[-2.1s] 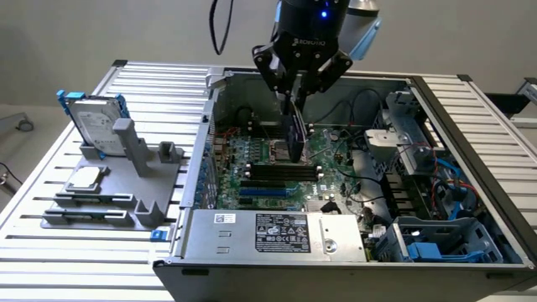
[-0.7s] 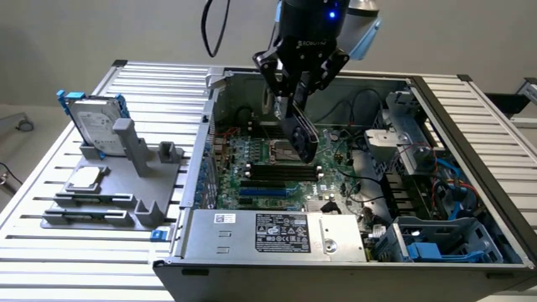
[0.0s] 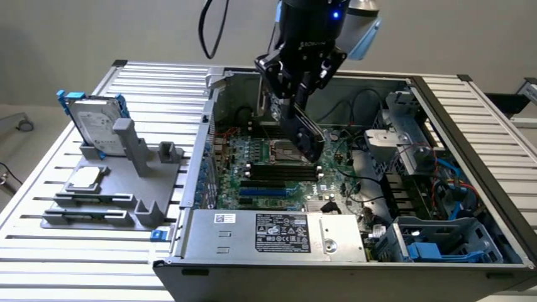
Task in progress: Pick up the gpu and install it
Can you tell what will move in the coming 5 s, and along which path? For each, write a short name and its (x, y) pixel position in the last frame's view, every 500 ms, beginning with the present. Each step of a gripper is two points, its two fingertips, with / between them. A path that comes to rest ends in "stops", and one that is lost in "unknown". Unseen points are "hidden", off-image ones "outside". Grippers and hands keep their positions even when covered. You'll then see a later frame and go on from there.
gripper: (295, 112)/(286, 114) (295, 112)/(287, 115) (295, 114)/(287, 117) (294, 117)/(286, 121) (294, 117)/(287, 122) (294, 118)/(288, 123) (294, 118)/(289, 124) (295, 119)/(290, 125) (294, 120)/(291, 127) stops

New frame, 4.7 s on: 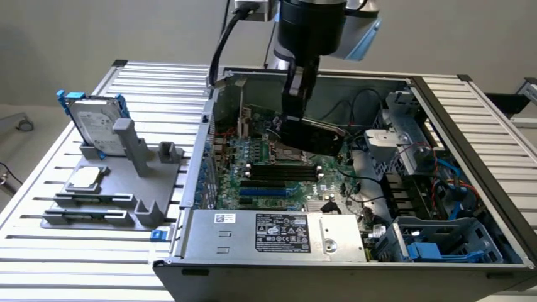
graphics card: (291, 130) (291, 131) (291, 132) (291, 132) (289, 133) (285, 135) (279, 139) (276, 143) (274, 147) (272, 151) (271, 154)
gripper: (294, 122)/(292, 128) (294, 123)/(293, 129) (294, 123)/(294, 130) (293, 124)/(294, 131) (291, 126)/(292, 133) (289, 127)/(290, 134) (280, 131)/(281, 138) (277, 137)/(278, 144) (275, 141)/(276, 149) (273, 146)/(274, 154) (273, 152)/(273, 159)

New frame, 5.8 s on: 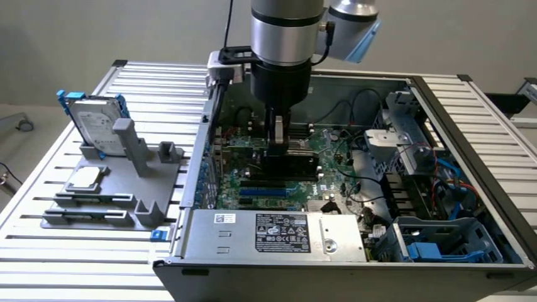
graphics card: (268, 160) (267, 163) (265, 166) (264, 168) (262, 171) (261, 173) (260, 174) (259, 175) stops
gripper: (271, 153)/(272, 161) (269, 156)/(270, 164) (268, 159)/(268, 166) (266, 160)/(267, 168) (265, 162)/(266, 170) (265, 165)/(265, 172) (264, 167)/(264, 174) (264, 168)/(264, 176) stops

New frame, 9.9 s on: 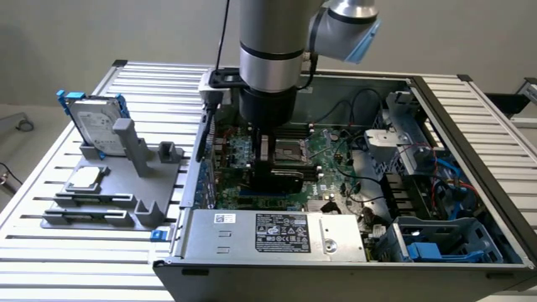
gripper: (261, 160)/(261, 174) (263, 155)/(263, 170) (263, 157)/(263, 166) stops

